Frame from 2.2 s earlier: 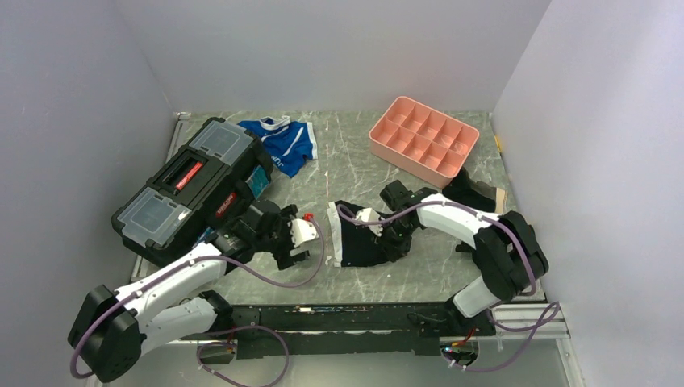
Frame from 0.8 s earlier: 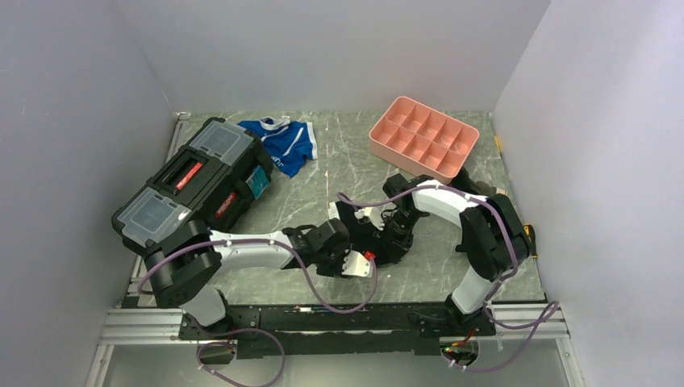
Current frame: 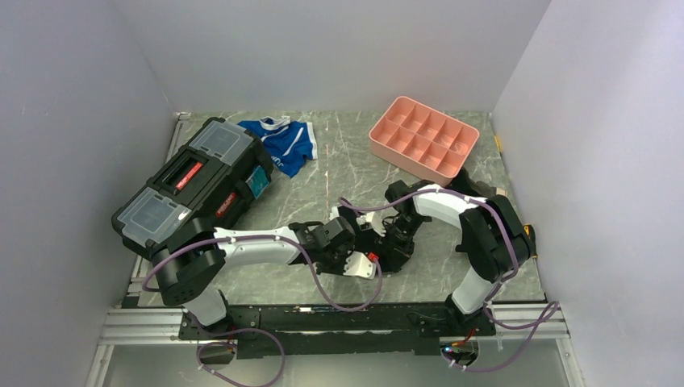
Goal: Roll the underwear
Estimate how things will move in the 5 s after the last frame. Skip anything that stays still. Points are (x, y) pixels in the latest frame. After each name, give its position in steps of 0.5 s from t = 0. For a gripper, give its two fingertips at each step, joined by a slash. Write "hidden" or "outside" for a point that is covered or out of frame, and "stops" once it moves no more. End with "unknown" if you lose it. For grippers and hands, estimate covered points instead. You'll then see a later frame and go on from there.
robot's left gripper: (338, 268)/(338, 268) (336, 273)/(336, 273) (339, 245)/(339, 245) (340, 236)/(340, 236) (343, 226)/(343, 226) (347, 219)/(347, 219) (347, 220)/(347, 220) (347, 219)/(347, 219) (350, 220)/(350, 220) stops
robot's right gripper: (394, 270)/(394, 269) (394, 272)/(395, 271) (396, 264)/(396, 263) (397, 252)/(397, 251) (398, 247)/(399, 246) (401, 241)/(401, 240) (401, 242)/(402, 239) (403, 239)/(405, 236) (407, 232)/(409, 228) (399, 233)/(400, 231) (395, 239)/(396, 238)

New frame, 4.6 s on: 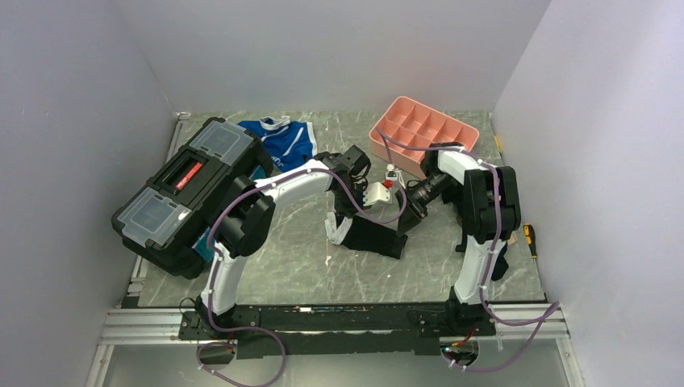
robot's left gripper: (352, 217)/(352, 217) (352, 216)/(352, 216) (350, 209)/(350, 218) (343, 192)/(346, 219) (347, 207)/(352, 232) (341, 226)/(346, 245) (340, 226)/(346, 245) (338, 216)/(344, 238) (338, 229)/(340, 250) (342, 230)/(344, 251) (348, 236)/(348, 257)
robot's right gripper: (397, 235)/(398, 232) (395, 242)/(396, 241) (396, 246)/(397, 245) (396, 246)/(398, 245) (397, 246)/(398, 245) (400, 246)/(401, 245) (397, 238)/(399, 236) (389, 251)/(390, 249) (389, 257)/(390, 255) stops

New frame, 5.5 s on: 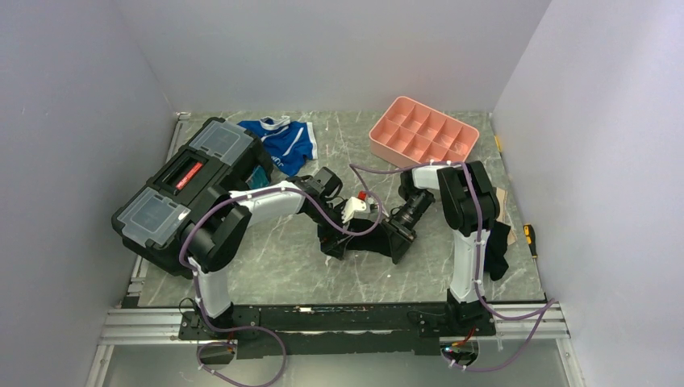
black underwear with white waistband: (366, 236) (366, 236) (366, 236) (367, 234) (367, 228) (363, 221) (361, 218) (360, 218) (354, 220) stops
robot's left gripper: (341, 237)/(343, 258) (341, 235)/(344, 256) (342, 224)/(346, 246) (335, 226)/(345, 243) (343, 203)/(354, 221) (347, 180)/(358, 201) (315, 190)/(327, 214) (290, 187)/(305, 212) (276, 189)/(292, 214) (266, 193)/(284, 216) (251, 193)/(272, 212)
robot's right gripper: (394, 262)/(395, 261) (394, 257)/(396, 255) (393, 248)/(394, 244) (397, 233)/(400, 230) (408, 223)/(412, 219) (412, 220)/(418, 216) (404, 224)/(408, 221) (388, 234)/(391, 230) (370, 252)/(372, 246) (367, 250)/(369, 236) (361, 260)/(359, 239)

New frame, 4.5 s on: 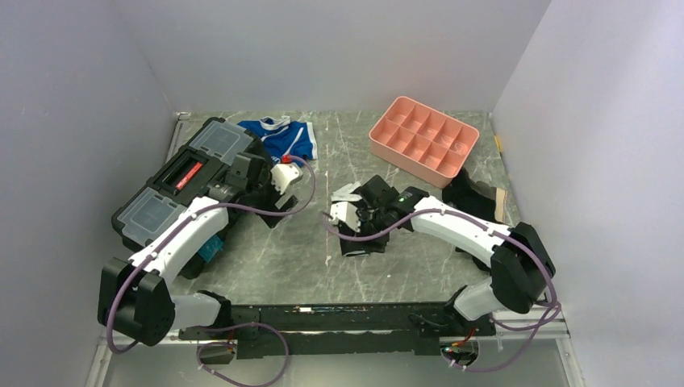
robot's left gripper: (265, 193)/(283, 215) (251, 194)/(272, 212) (252, 194)/(273, 212) (252, 193)/(273, 212) (255, 193)/(275, 212) (258, 201)/(276, 224) (303, 231)/(306, 262) (341, 232)/(339, 262) (348, 240)/(346, 265) (350, 253)/(350, 253) (347, 251)/(347, 251)
robot's right gripper: (367, 250)/(368, 236) (361, 261)/(359, 240) (363, 259)/(361, 241) (362, 252)/(361, 245) (359, 252)/(359, 251) (359, 252)/(359, 251) (356, 251)/(356, 251) (356, 253)/(356, 253) (356, 253)/(356, 253) (356, 254)/(356, 254) (363, 242)/(363, 240)

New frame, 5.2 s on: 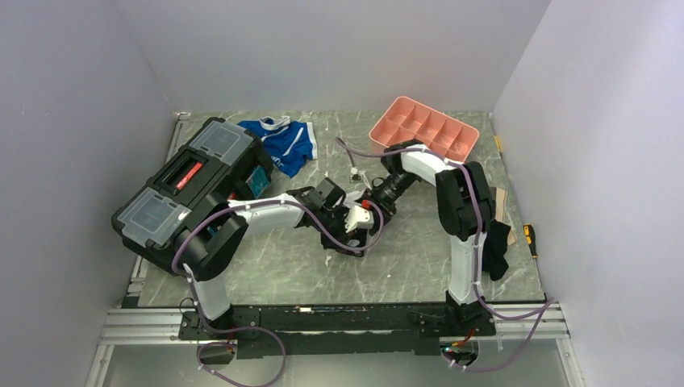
robot's left gripper: (345, 250)/(345, 250) (348, 247)/(348, 247) (349, 246)/(349, 246) (348, 246)/(348, 246) (348, 246)/(348, 246) (347, 247)/(347, 247) (343, 245)/(345, 246) (329, 237)/(332, 240) (302, 227)/(308, 232) (271, 219)/(280, 227) (287, 216)/(293, 237)
robot's right gripper: (371, 234)/(371, 232) (386, 226)/(389, 222) (372, 242)/(374, 233) (354, 252)/(354, 241) (357, 256)/(356, 240) (357, 249)/(356, 244) (356, 248)/(356, 247) (358, 252)/(358, 250) (358, 255)/(357, 254) (355, 252)/(355, 251) (353, 251)/(353, 250)

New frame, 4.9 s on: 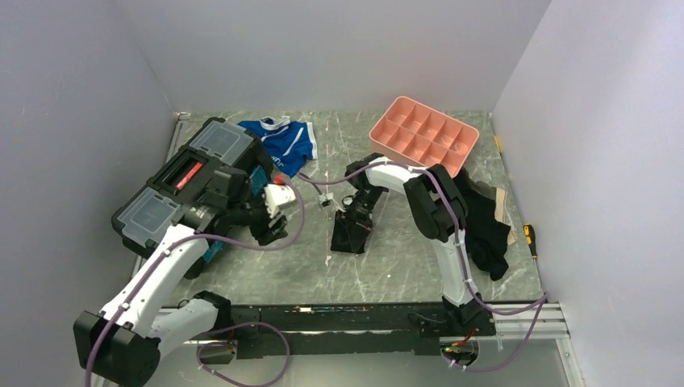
robot's left gripper: (280, 214)/(287, 234) (326, 233)/(325, 256) (343, 237)/(341, 259) (345, 248)/(345, 254) (345, 253)/(345, 253) (344, 252)/(344, 252) (345, 250)/(345, 250) stops
robot's right gripper: (354, 251)/(353, 250) (353, 252)/(353, 251) (353, 253)/(353, 253) (353, 254)/(353, 253) (356, 250)/(356, 248) (372, 227)/(374, 220) (391, 212)/(406, 193) (390, 212)/(407, 193) (384, 226)/(398, 202) (367, 253)/(370, 229) (362, 258)/(361, 236)

